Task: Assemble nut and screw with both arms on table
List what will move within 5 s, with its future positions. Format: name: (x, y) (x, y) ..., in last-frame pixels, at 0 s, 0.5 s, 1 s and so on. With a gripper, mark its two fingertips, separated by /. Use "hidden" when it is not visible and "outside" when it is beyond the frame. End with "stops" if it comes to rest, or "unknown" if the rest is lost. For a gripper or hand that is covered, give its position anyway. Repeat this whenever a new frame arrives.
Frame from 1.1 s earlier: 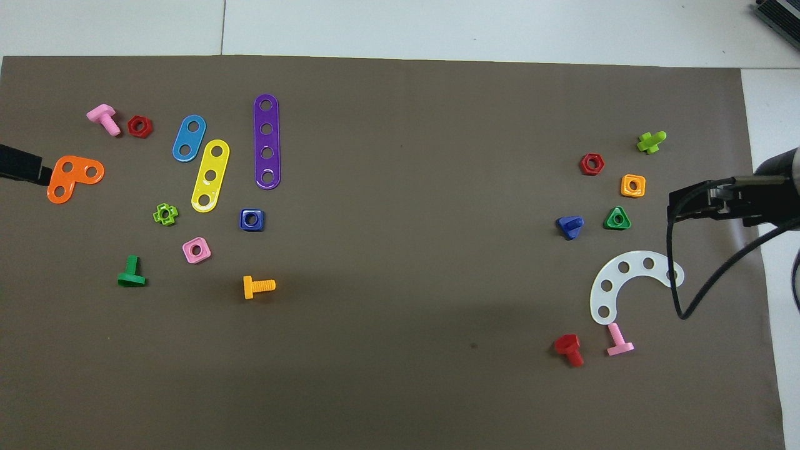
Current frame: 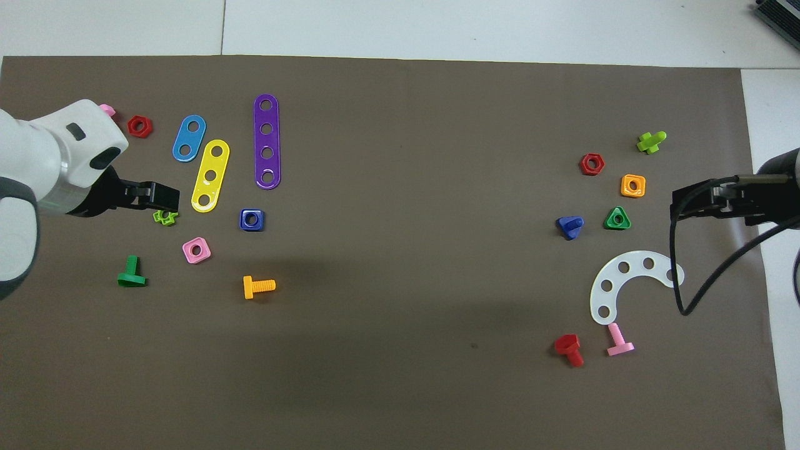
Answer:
blue square nut: (252, 220) (252, 220) (252, 220) (252, 220) (252, 220) (252, 220) (253, 220) (254, 220) (250, 211) (258, 201) (296, 205)
blue screw: (570, 226) (570, 226) (570, 226) (570, 226) (570, 226) (572, 226) (557, 223) (534, 217) hidden hidden hidden
robot's left gripper: (167, 201)/(108, 199) (218, 206)/(170, 205) (250, 207)/(207, 209) (259, 210)/(218, 211) (262, 210)/(223, 211) (267, 212)/(231, 212) (264, 214)/(242, 214) (263, 214)/(242, 214) (259, 205)/(237, 205) (260, 193)/(237, 194) (305, 195)/(283, 198)
robot's right gripper: (747, 217)/(676, 213) (698, 210)/(637, 207) (647, 212)/(596, 209) (602, 214)/(559, 213) (588, 218)/(552, 219) (587, 219)/(555, 221) (575, 224)/(567, 225) (548, 211)/(539, 211) (465, 219)/(456, 217) (405, 237)/(396, 235) (428, 234)/(394, 223)

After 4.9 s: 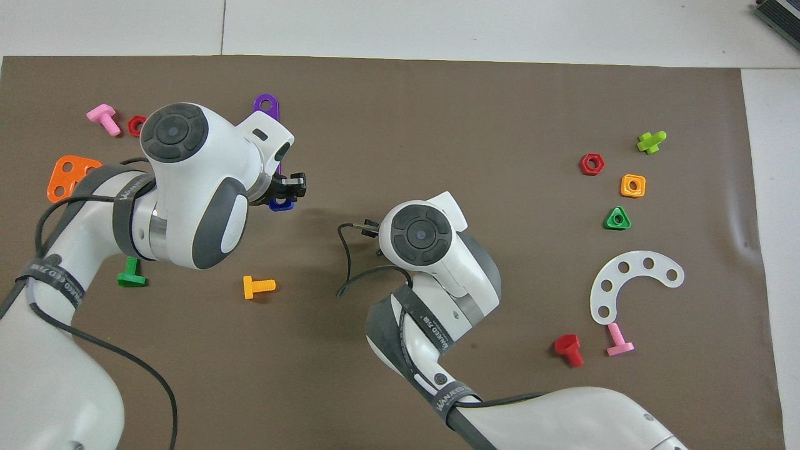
blue square nut: (281, 200) (341, 219) hidden hidden hidden hidden hidden (394, 251) stops
robot's left gripper: (291, 193)/(268, 196) (352, 211)/(330, 216) (403, 236)/(381, 242) (409, 242)/(387, 248) (407, 240)/(386, 246) (402, 244)/(381, 250) (415, 230)/(372, 243) (320, 164)/(271, 186) (164, 173)/(106, 182) (65, 210)/outside (42, 222)/outside
robot's right gripper: (413, 241)/(387, 233) (534, 209)/(483, 198) (675, 200)/(616, 188) (721, 195)/(655, 182) (724, 209)/(656, 201) stops

